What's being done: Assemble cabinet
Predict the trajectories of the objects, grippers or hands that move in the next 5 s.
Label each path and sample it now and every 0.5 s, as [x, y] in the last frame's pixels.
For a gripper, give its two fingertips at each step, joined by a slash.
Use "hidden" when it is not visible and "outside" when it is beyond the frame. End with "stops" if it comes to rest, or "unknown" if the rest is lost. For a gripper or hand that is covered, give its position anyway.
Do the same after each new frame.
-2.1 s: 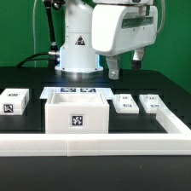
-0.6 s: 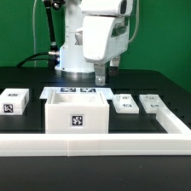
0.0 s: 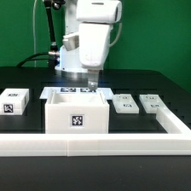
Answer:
gripper: [94, 87]/[98, 79] [92, 89]/[95, 79] [90, 89]/[89, 78] [85, 93]/[85, 83] [84, 100]/[85, 89] [84, 100]/[85, 90] [86, 100]/[86, 90] [86, 109]/[86, 97] [86, 105]/[86, 101] [86, 103]/[86, 103] [86, 103]/[86, 102]

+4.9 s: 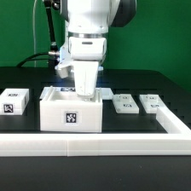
white open cabinet body: [72, 110] [86, 116] [96, 119] [109, 120] [125, 120] [141, 121] stops
gripper: [86, 103]/[86, 103] [94, 108]/[94, 107] [104, 112]/[104, 111] [113, 113]/[113, 112] [134, 114]/[133, 114] [144, 114]/[143, 113] [145, 117]/[141, 111] [146, 121]/[138, 106] [147, 116]/[139, 102] [151, 92]/[144, 81] [149, 91]/[142, 81]

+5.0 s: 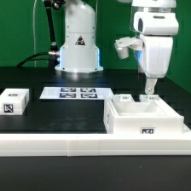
white cabinet door with handle: [153, 104] [153, 104] [153, 104] [153, 104] [153, 104] [153, 104] [153, 103] [150, 95] [141, 90] [139, 90] [140, 91]
gripper: [149, 91]/[142, 81] [153, 92]/[146, 83] [155, 93]/[148, 85] [156, 98]/[151, 89] [157, 103]/[152, 94] [153, 101]/[152, 99] [153, 100]/[153, 100] [151, 93]/[151, 92] [142, 87]/[141, 86] [138, 87]/[138, 87] [138, 87]/[138, 86]

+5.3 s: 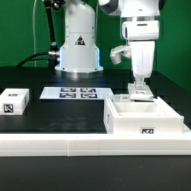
white cabinet door with handle: [140, 92] [140, 91] [140, 92] [140, 92] [140, 92] [141, 92] [142, 93] [143, 94] [144, 96] [145, 98] [146, 101]
gripper: [140, 88]/[140, 88] [140, 88]/[140, 88] [140, 89]/[139, 88] [139, 89]/[139, 88] [140, 89]/[139, 88] [140, 89]/[139, 88] [142, 91]/[141, 90] [141, 91]/[140, 90] [144, 93]/[143, 92] [145, 96]/[145, 95] [145, 97]/[144, 96]

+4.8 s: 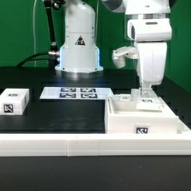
white cabinet door with handle: [146, 99] [147, 103] [150, 107] stops
gripper: [145, 96]/[145, 95] [146, 100]/[146, 99] [150, 104]/[149, 103] [150, 105]/[149, 104] [153, 110]/[146, 100] [153, 109]/[146, 97] [151, 89]/[146, 80] [147, 87]/[143, 79] [142, 87]/[138, 78] [137, 88]/[134, 80] [129, 92]/[127, 83]

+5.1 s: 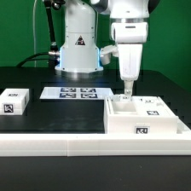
white cabinet door with handle: [126, 104] [126, 104] [126, 104] [126, 103] [125, 100] [124, 98] [121, 85] [119, 85] [120, 90] stops
gripper: [129, 93]/[127, 84] [129, 101]/[127, 92] [126, 103]/[125, 94] [126, 102]/[126, 99] [126, 101]/[126, 100] [125, 93]/[125, 92] [121, 78]/[121, 78] [121, 82]/[121, 81] [121, 86]/[121, 85] stops

